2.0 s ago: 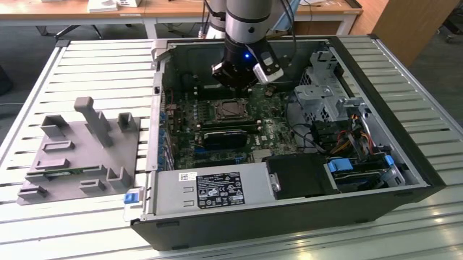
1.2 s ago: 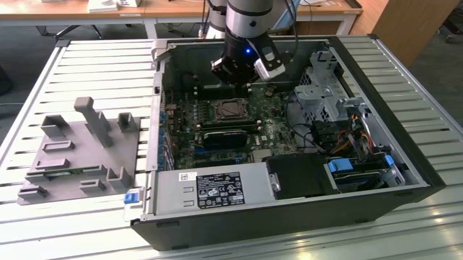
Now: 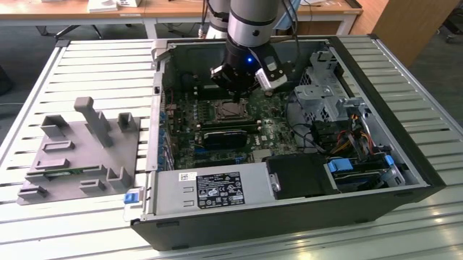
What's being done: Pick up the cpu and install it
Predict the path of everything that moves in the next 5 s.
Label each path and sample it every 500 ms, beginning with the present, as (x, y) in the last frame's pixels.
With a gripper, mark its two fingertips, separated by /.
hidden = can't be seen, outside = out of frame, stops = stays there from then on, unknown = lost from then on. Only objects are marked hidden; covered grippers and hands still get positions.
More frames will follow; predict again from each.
gripper: (236, 104)/(236, 104) (237, 106)/(236, 106) (237, 109)/(237, 109) (237, 112)/(237, 112) (234, 114)/(234, 114) (231, 115)/(231, 115) (230, 117)/(230, 117) (229, 120)/(229, 120) (229, 118)/(229, 118) (227, 119)/(227, 119) (226, 121)/(226, 121)

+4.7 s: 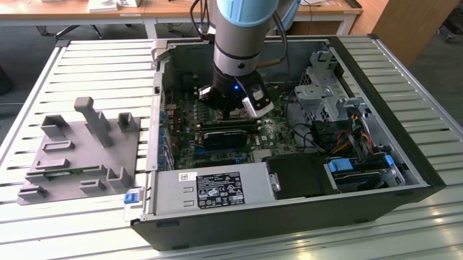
gripper: (226, 120)/(226, 120) (226, 121)/(225, 121) (225, 123)/(225, 123) (225, 123)/(225, 124) (224, 122)/(224, 122) (222, 124)/(222, 124) (220, 125)/(220, 125) (219, 126)/(219, 126) stops

